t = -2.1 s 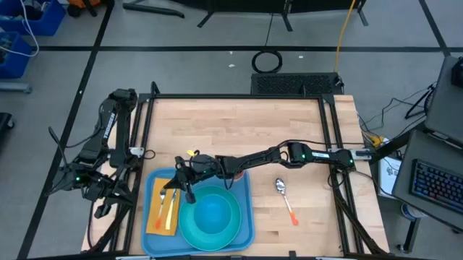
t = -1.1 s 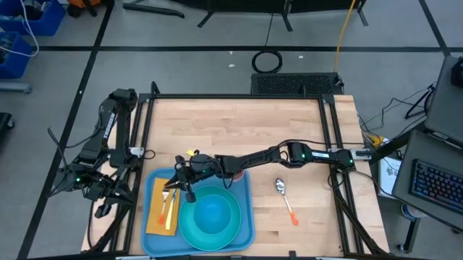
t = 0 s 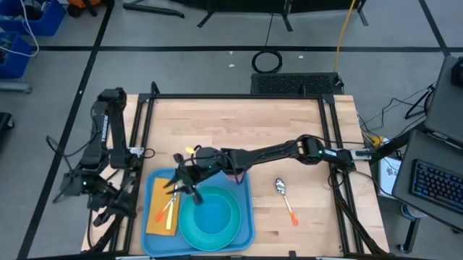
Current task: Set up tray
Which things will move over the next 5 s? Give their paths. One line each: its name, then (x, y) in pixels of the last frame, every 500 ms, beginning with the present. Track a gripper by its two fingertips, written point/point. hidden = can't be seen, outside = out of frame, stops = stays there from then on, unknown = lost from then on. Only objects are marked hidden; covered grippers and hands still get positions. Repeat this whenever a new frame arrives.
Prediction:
robot's left gripper: (137, 217)/(135, 219) (166, 165)/(167, 167) (186, 169)/(186, 172) (191, 175)/(191, 177) (192, 164)/(192, 166) (183, 176)/(183, 178) (183, 175)/(184, 181) (183, 177)/(184, 183) (185, 178)/(185, 183) (185, 181)/(185, 181) (183, 181)/(183, 181)
robot's right gripper: (166, 193)/(164, 188) (194, 200)/(192, 196) (227, 182)/(226, 178) (233, 182)/(232, 179) (234, 183)/(233, 180) stops

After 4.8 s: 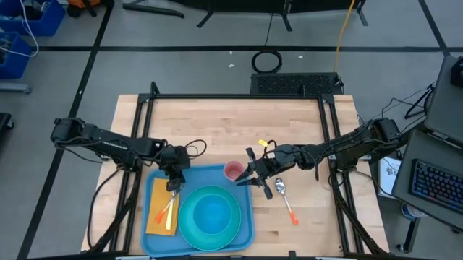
fork with orange handle: (169, 204) (162, 207) (159, 207) stops
robot's left gripper: (185, 182)/(185, 182) (178, 181)/(178, 181) (169, 183)/(170, 183) (166, 179)/(166, 179) (163, 181)/(163, 181) (161, 180)/(162, 181) (161, 180)/(163, 183) (172, 164)/(174, 167) (188, 160)/(188, 164) stops
robot's right gripper: (236, 184)/(235, 181) (236, 184)/(235, 181) (236, 184)/(235, 181) (236, 184)/(235, 181) (236, 184)/(235, 181) (236, 184)/(235, 181) (236, 184)/(235, 181) (235, 172)/(235, 170) (258, 170)/(259, 167) (279, 173)/(283, 169) (280, 182)/(284, 177)

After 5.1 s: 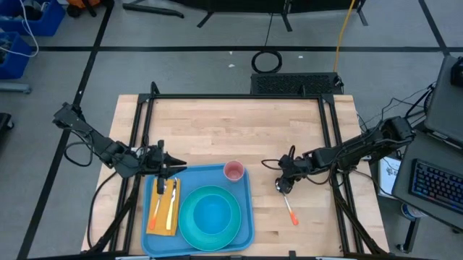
spoon with orange handle: (287, 201) (285, 201) (280, 199) (271, 191) (258, 186) (238, 189) (213, 195) (200, 192) (198, 187) stops
robot's left gripper: (188, 163)/(188, 167) (188, 163)/(188, 167) (188, 163)/(188, 167) (187, 163)/(188, 167) (187, 163)/(188, 167) (188, 165)/(188, 169) (188, 166)/(188, 170) (188, 168)/(187, 172) (188, 171)/(187, 177) (188, 165)/(187, 176) (192, 165)/(192, 174)
robot's right gripper: (279, 183)/(283, 178) (278, 183)/(279, 181) (274, 181)/(274, 181) (270, 169)/(270, 168) (261, 162)/(261, 162) (245, 166)/(245, 166) (214, 174)/(214, 174) (196, 177)/(196, 177) (196, 167)/(196, 167) stops

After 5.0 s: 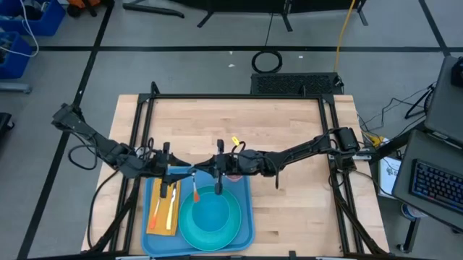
spoon with orange handle: (195, 185) (193, 184) (192, 184) (186, 191) (174, 194) (169, 198) (167, 202) (166, 204) stops
robot's left gripper: (192, 165)/(192, 174) (192, 168)/(192, 169) (192, 167)/(192, 167) (187, 173)/(187, 173) (180, 173)/(180, 173) (172, 176)/(172, 176) (169, 183)/(169, 183) (169, 185)/(169, 185) stops
robot's right gripper: (194, 166)/(194, 166) (194, 167)/(194, 167) (194, 169)/(194, 166) (194, 172)/(195, 164) (195, 174)/(196, 165) (200, 178)/(200, 169) (206, 181)/(206, 172) stops

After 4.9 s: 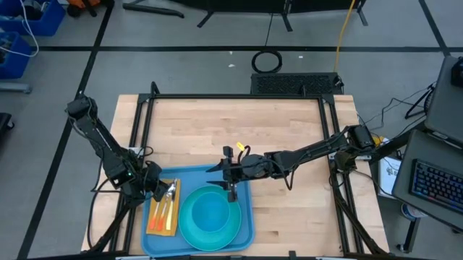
robot's left gripper: (169, 186)/(170, 187) (167, 187)/(168, 190) (167, 186)/(169, 188) (171, 181)/(173, 183) (177, 181)/(178, 185) (168, 189)/(167, 194) (162, 189)/(161, 194) (160, 184)/(160, 189) (163, 192)/(163, 197) (176, 178)/(177, 182) (176, 178)/(176, 179)
robot's right gripper: (206, 181)/(206, 172) (206, 181)/(206, 172) (206, 181)/(206, 172) (206, 181)/(206, 172) (204, 170)/(204, 163) (191, 173)/(190, 168) (185, 173)/(185, 168) (183, 167)/(183, 163) (183, 184)/(182, 179) (196, 194)/(195, 193) (238, 176)/(238, 176)

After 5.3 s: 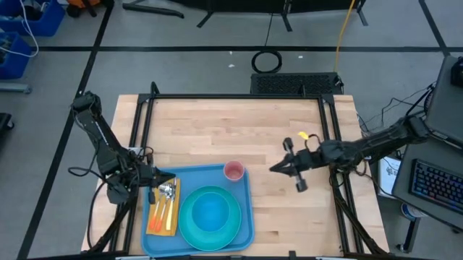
robot's left gripper: (176, 176)/(176, 176) (180, 174)/(180, 174) (178, 165)/(178, 165) (169, 166)/(169, 166) (161, 172)/(161, 172) (155, 174)/(155, 174) (157, 172)/(157, 176) (157, 173)/(158, 178) (159, 175)/(160, 180) stops
robot's right gripper: (268, 170)/(268, 170) (286, 171)/(286, 171) stops

